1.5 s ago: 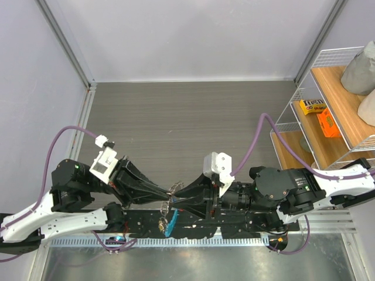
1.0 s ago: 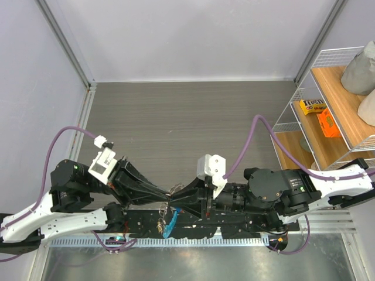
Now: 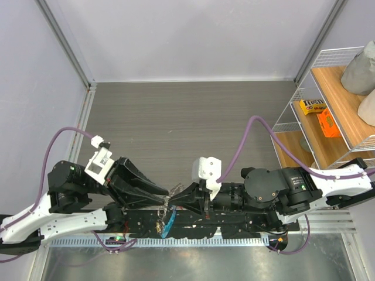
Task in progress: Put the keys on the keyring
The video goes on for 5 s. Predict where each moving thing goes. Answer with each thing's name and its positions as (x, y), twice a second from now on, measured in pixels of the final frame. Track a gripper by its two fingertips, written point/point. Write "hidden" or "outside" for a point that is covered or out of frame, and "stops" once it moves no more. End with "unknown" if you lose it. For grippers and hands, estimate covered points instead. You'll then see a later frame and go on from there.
large metal keyring with blue handle and tagged keys: (169, 210) (172, 214) (175, 218) (176, 220) (175, 219) (171, 217) (167, 214) stops
robot's left gripper: (169, 193)/(166, 200) (177, 196)/(173, 208) (180, 202)/(178, 210) (178, 205)/(176, 211) (176, 209)/(176, 209) (171, 207)/(171, 207) (165, 206)/(165, 206) (164, 204)/(164, 204) (165, 202)/(165, 202) (166, 200)/(166, 200) (166, 196)/(166, 196)
robot's right gripper: (170, 200)/(170, 200) (181, 209)/(181, 208) (181, 212)/(181, 211) (178, 209)/(178, 209) (178, 208)/(178, 208) (180, 208)/(182, 198) (175, 212)/(176, 200) (172, 209)/(172, 198) (168, 208)/(169, 197) stops

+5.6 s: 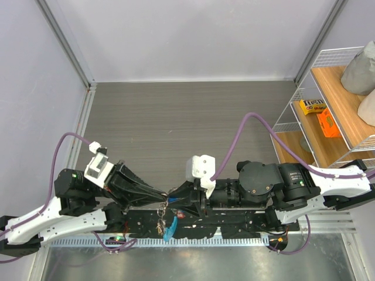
large metal keyring with blue handle and tagged keys: (168, 214) (168, 213) (168, 210) (170, 211) (169, 211) (168, 210) (177, 208) (188, 204) (197, 196) (198, 175) (194, 161)
robot's left gripper: (167, 196)/(167, 196) (167, 197)/(167, 197) (167, 197)/(167, 197) (167, 198)/(167, 198) (166, 197)/(166, 197) (165, 198)/(165, 198) (156, 183)/(155, 193) (159, 182)/(158, 192) (160, 182)/(160, 192) (160, 182)/(159, 191) (156, 182)/(156, 191)
robot's right gripper: (167, 203)/(168, 195) (168, 201)/(169, 192) (168, 199)/(169, 190) (166, 200)/(167, 191) (165, 200)/(166, 193) (164, 197)/(164, 197) (175, 195)/(175, 195) (179, 197)/(179, 197) (192, 184)/(192, 184) (204, 160)/(204, 160) (195, 150)/(195, 150)

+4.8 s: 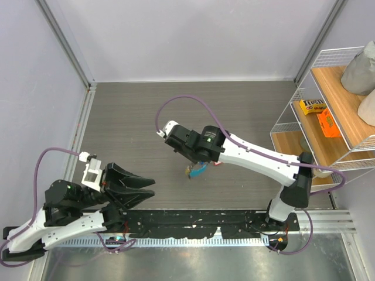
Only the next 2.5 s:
large metal keyring with blue handle and tagged keys: (197, 163) (186, 158) (198, 160) stops
robot's left gripper: (155, 182)/(155, 191) (155, 181)/(156, 190) (159, 179)/(160, 187) (158, 167)/(164, 184) (150, 152)/(165, 168) (142, 146)/(161, 159)
robot's right gripper: (197, 151)/(197, 151) (186, 141)/(186, 141) (186, 143)/(187, 142) (184, 133)/(202, 120) (214, 130)/(236, 122) (220, 133)/(243, 124)

